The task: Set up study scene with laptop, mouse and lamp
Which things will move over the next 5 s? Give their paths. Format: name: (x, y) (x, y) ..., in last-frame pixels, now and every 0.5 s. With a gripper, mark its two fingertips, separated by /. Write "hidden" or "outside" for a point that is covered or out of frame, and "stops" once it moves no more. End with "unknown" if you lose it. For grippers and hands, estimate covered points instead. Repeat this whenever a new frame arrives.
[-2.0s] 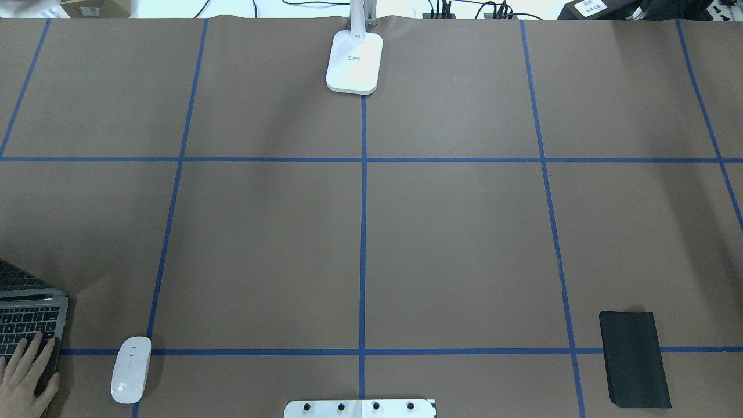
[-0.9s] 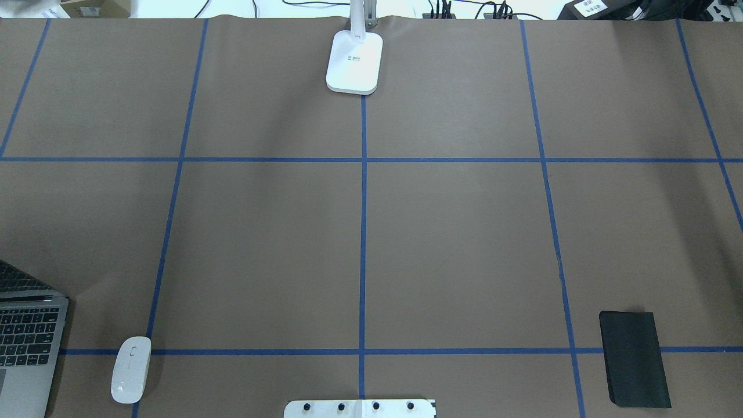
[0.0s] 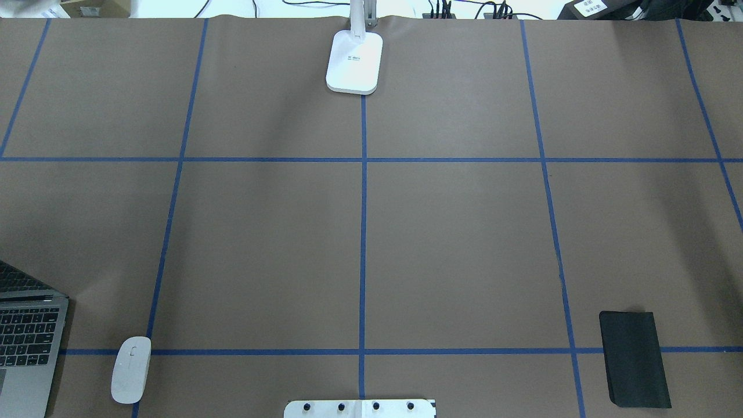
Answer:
open grey laptop: (19, 341) (19, 341) (19, 341) (19, 341) (19, 341) (23, 338) (35, 305) (74, 238) (135, 173) (215, 143) (277, 130)
robot's left gripper: outside outside outside outside outside outside outside outside (66, 94)/(67, 91) (182, 69)/(183, 66) (264, 62)/(264, 59)

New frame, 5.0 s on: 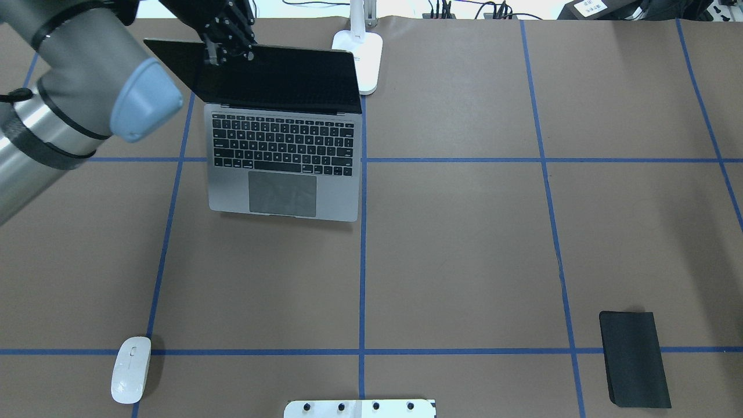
open grey laptop: (276, 130) (311, 130) (329, 136) (327, 132) (325, 129) stops
robot's left gripper: (263, 62)/(263, 59) (312, 67)/(312, 64) (332, 78)/(332, 75) (326, 80)/(327, 77) (324, 79)/(324, 75) (305, 89)/(314, 52) (228, 117)/(254, 73) (126, 122)/(171, 97) (33, 99)/(82, 93) outside outside
robot's right gripper: outside outside outside outside outside outside outside outside outside outside (705, 293)/(741, 303)

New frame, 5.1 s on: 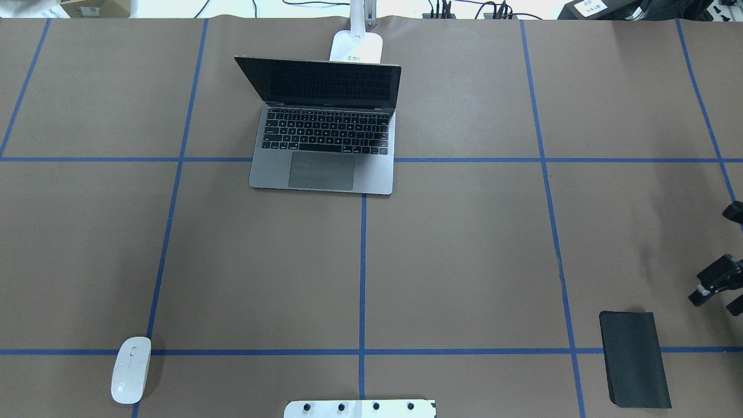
black mouse pad: (634, 359) (634, 359) (634, 359) (629, 361) (623, 349) (619, 321) (616, 262) (591, 190) (544, 142) (499, 136) (458, 138)
robot's right gripper: (695, 301)/(730, 310) (659, 327)/(692, 330) (630, 347)/(667, 349) (625, 348)/(661, 349) (637, 351)/(640, 351) (636, 331)/(636, 331) (637, 255)/(638, 255) (614, 184)/(615, 184) (562, 128)/(562, 128) (502, 128)/(503, 128) (463, 120)/(464, 120)

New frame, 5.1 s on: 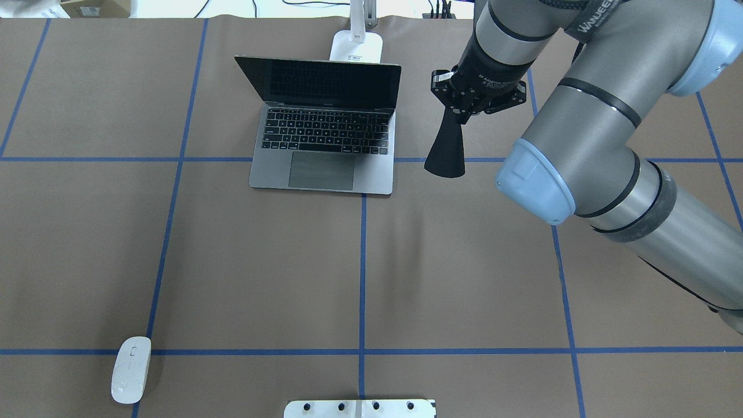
black mouse pad: (448, 138) (438, 173) (434, 185) stops
robot's left gripper: outside outside outside outside outside outside (32, 273)/(87, 264) (93, 327)/(146, 326) (115, 354)/(166, 357) (98, 358)/(149, 363) (95, 361)/(146, 366)
robot's right gripper: (461, 119)/(462, 119) (447, 120)/(473, 121) (444, 121)/(498, 124) (487, 165)/(540, 164) (554, 197)/(606, 185) (627, 193)/(676, 175) (693, 181)/(738, 158) (728, 184)/outside (740, 186)/outside stops

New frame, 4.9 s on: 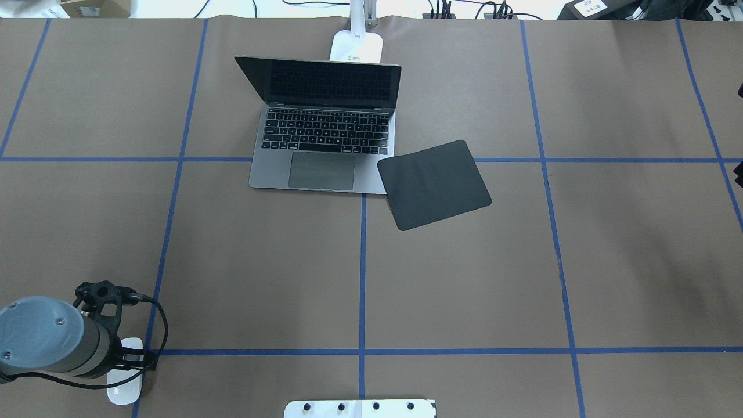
white computer mouse: (125, 372) (122, 371) (124, 368) (162, 345) (221, 291) (289, 244) (353, 211) (408, 186) (431, 185) (426, 201) (426, 201)
robot's left gripper: (95, 360)/(145, 365) (100, 363)/(144, 368) (108, 364)/(140, 367) (144, 346)/(175, 350) (208, 286)/(238, 289) (276, 239)/(305, 240) (339, 207)/(368, 206) (393, 182)/(421, 179) (414, 184)/(441, 181) (411, 196)/(438, 193) (407, 185)/(452, 183)

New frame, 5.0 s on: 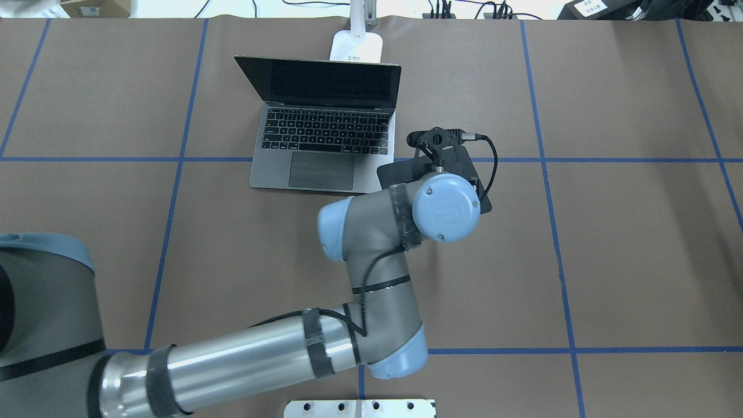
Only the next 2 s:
robot's left gripper: (408, 185)/(453, 183) (318, 173)/(369, 175) (205, 155)/(256, 162) (68, 134)/(121, 145) outside

